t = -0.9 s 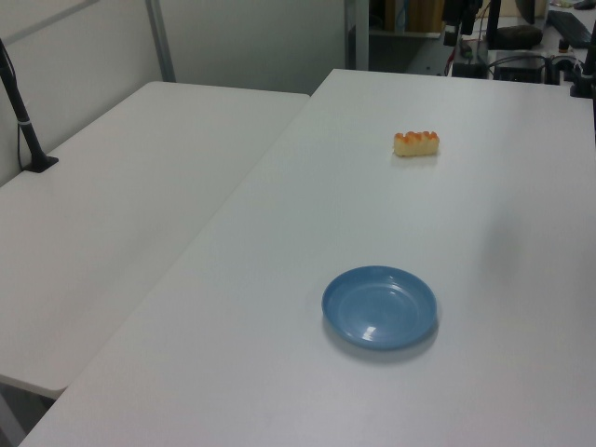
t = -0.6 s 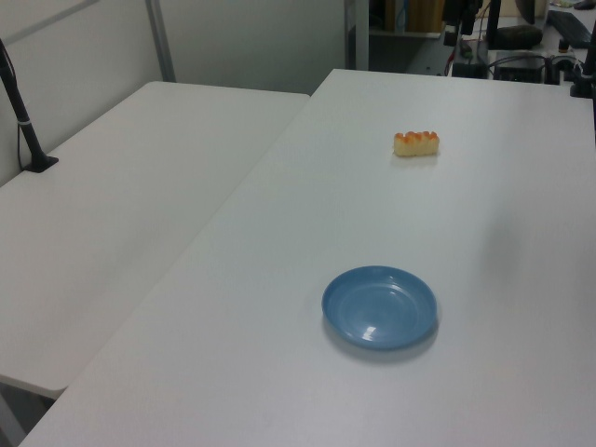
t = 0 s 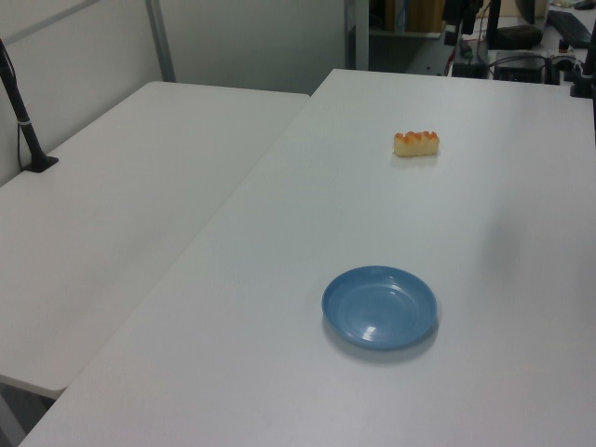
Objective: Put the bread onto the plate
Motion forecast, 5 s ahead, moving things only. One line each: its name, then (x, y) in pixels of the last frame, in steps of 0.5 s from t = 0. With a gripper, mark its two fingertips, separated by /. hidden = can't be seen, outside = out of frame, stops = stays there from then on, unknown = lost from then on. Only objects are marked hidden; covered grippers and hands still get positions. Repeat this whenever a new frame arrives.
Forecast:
bread roll: (416, 143) (416, 143) (416, 143) (416, 143) (416, 143) (416, 143) (416, 143) (417, 139) (419, 117) (410, 161) (393, 219)
gripper: (468, 35)/(452, 46) (470, 32)/(454, 43) (470, 32)/(454, 43) (470, 28)/(465, 45) (463, 44)/(461, 62) (435, 95)/(431, 114) (421, 126)/(417, 146) (419, 142)/(417, 151) (424, 107)/(422, 111) (411, 150)/(407, 154) (398, 234)/(394, 240)

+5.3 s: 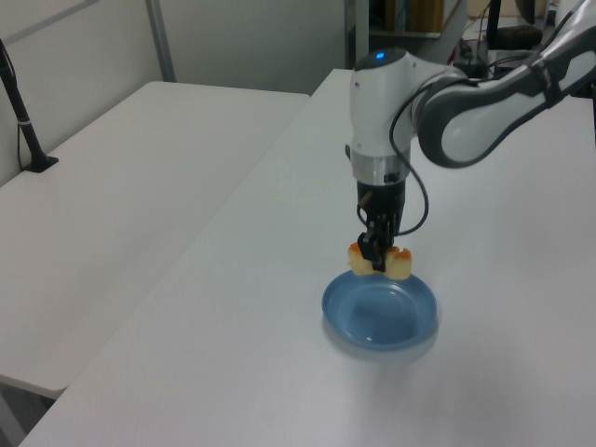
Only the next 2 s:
bread roll: (380, 261) (374, 291) (374, 297) stops
gripper: (385, 266)/(380, 273) (378, 296)/(373, 303) (385, 285)/(365, 313) (403, 196)/(377, 222) (462, 46)/(436, 61)

